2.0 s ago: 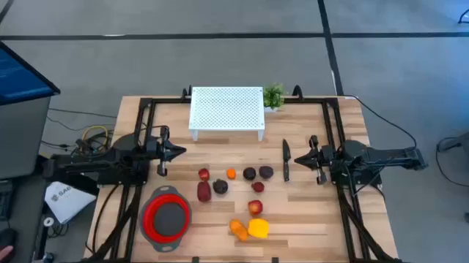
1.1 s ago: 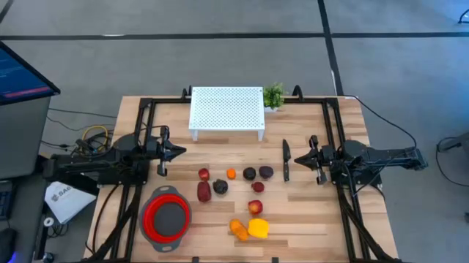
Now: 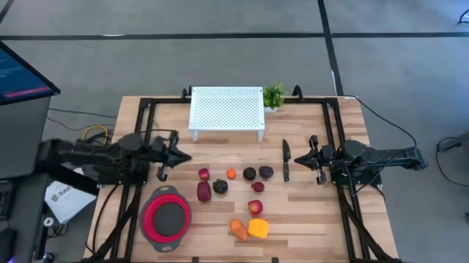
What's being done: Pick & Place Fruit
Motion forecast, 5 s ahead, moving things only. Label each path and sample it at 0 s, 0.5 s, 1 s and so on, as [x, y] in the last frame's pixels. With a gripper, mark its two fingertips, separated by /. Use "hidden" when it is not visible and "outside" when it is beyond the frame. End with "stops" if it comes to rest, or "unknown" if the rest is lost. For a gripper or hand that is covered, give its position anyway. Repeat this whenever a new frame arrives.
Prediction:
red and gray colander: [166, 218] [166, 218] [166, 218] [169, 218] [189, 201] [205, 175] [214, 167] [223, 159] [231, 154] [238, 129] [244, 104]
oblong dark red fruit: [204, 191] [204, 191] [204, 191] [204, 191] [213, 186] [224, 172] hidden hidden hidden hidden [240, 156]
dark mangosteen: [221, 186] [221, 186] [221, 186] [221, 186] [228, 182] [240, 177] stops
small orange: [231, 173] [231, 173] [231, 173] [231, 173] [232, 172] [240, 165] hidden hidden hidden hidden [251, 162]
robot's left gripper: [194, 160]/[194, 161] [181, 180]/[178, 188] [169, 186]/[167, 197] [174, 189]/[173, 194] [188, 174]/[188, 177] [199, 155]/[199, 158] [208, 143]/[209, 145] [212, 139]/[213, 141] [217, 130]/[218, 138] [198, 122]/[199, 135] [200, 133]/[201, 143]
robot's right gripper: [295, 161]/[295, 161] [295, 161]/[295, 161] [295, 161]/[295, 161] [295, 161]/[295, 161] [305, 151]/[305, 151] [294, 150]/[294, 150] [237, 150]/[238, 141] [228, 143]/[229, 135] [235, 138]/[235, 138] [250, 103]/[250, 102] [257, 88]/[257, 88]

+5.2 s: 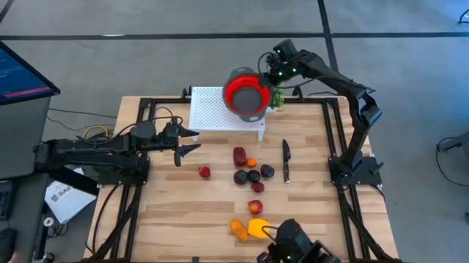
robot's left gripper: [200, 134]/[201, 144] [200, 134]/[201, 144] [200, 133]/[201, 143] [200, 134]/[201, 143] [200, 135]/[201, 144] [203, 147]/[202, 157] [210, 155]/[209, 165] stops
robot's right gripper: [259, 84]/[260, 84] [262, 80]/[263, 80] [261, 81]/[262, 81] [258, 83]/[259, 82] [255, 69]/[259, 68] [262, 93]/[264, 90] [257, 164]/[257, 162] [260, 175]/[262, 165] [264, 180]/[260, 164] [268, 181]/[262, 167] [270, 178]/[265, 165]

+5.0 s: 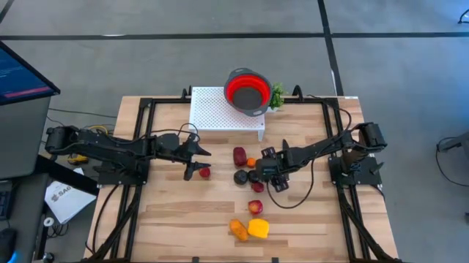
purple passion fruit: hidden [263, 165] [248, 112] hidden hidden hidden hidden hidden hidden hidden [255, 96]
robot's right gripper: [270, 178]/[265, 165] [262, 172]/[262, 161] [239, 106]/[244, 98] [234, 88]/[242, 83] [234, 90]/[242, 85] [237, 87]/[247, 80] [239, 86]/[249, 79] [239, 87]/[250, 79] [238, 83]/[249, 72] [249, 156]/[253, 141] [252, 184]/[251, 170]

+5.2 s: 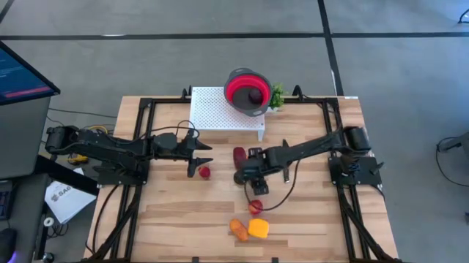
round black plum: hidden hidden hidden [234, 169] [237, 133] [240, 98] stops
robot's left gripper: [213, 149]/[213, 159] [212, 149]/[213, 159] [213, 149]/[213, 159] [212, 149]/[213, 159] [213, 149]/[214, 158] [213, 144]/[214, 154] [213, 145]/[214, 154] [212, 151]/[213, 162] [204, 162]/[203, 175] [203, 165]/[202, 179] [207, 168]/[208, 180]
robot's right gripper: [253, 182]/[251, 168] [254, 182]/[251, 169] [253, 180]/[253, 171] [238, 177]/[240, 166] [235, 110]/[241, 101] [238, 87]/[245, 80] [237, 92]/[245, 83] [239, 83]/[248, 70] [249, 142]/[252, 126] [249, 160]/[251, 144] [250, 164]/[252, 149]

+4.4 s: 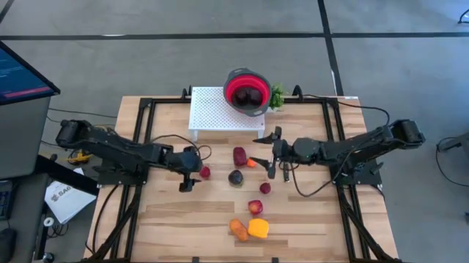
small red fruit: [204, 172] [204, 173] [207, 168] [234, 111] [240, 91] [242, 90] stops
robot's left gripper: [202, 166]/[201, 180] [207, 167]/[208, 180] [211, 163]/[212, 170] [236, 105]/[239, 112] [236, 78]/[241, 85] [235, 80]/[241, 87] [234, 78]/[241, 88] [229, 108]/[234, 119] [220, 146]/[223, 155] [215, 149]/[218, 157] [215, 149]/[219, 157]
robot's right gripper: [250, 158]/[252, 142] [249, 163]/[251, 147] [261, 171]/[262, 156] [258, 154]/[262, 141] [256, 153]/[261, 140] [256, 153]/[261, 140] [258, 153]/[263, 140] [263, 172]/[262, 157] [249, 167]/[251, 155] [246, 165]/[247, 159] [255, 166]/[255, 160]

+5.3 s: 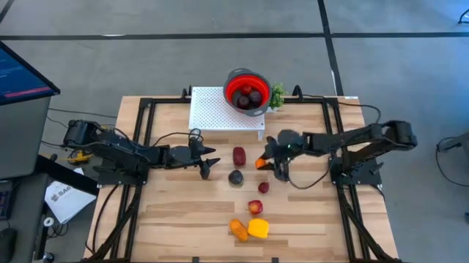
dark mangosteen: [235, 178] [235, 178] [235, 178] [235, 178] [235, 178] [235, 178] [235, 178] [235, 178] [236, 180] [241, 170] [240, 153]
small orange: [260, 163] [243, 111] [251, 96] [253, 97] [253, 104] stops
robot's left gripper: [216, 151]/[220, 159] [219, 150]/[223, 157] [220, 149]/[224, 157] [220, 149]/[224, 157] [220, 150]/[224, 158] [221, 153]/[224, 162] [232, 165]/[230, 178] [239, 171]/[236, 187] [238, 174]/[236, 186] [241, 163]/[242, 173] [239, 147]/[241, 157]
robot's right gripper: [257, 168]/[256, 162] [239, 116]/[240, 110] [250, 102]/[252, 97] [251, 102]/[254, 96] [251, 100]/[255, 92] [255, 137]/[255, 129] [258, 157]/[258, 151] [260, 166]/[259, 161] [261, 169]/[260, 163] [261, 174]/[258, 158] [250, 166]/[249, 148]

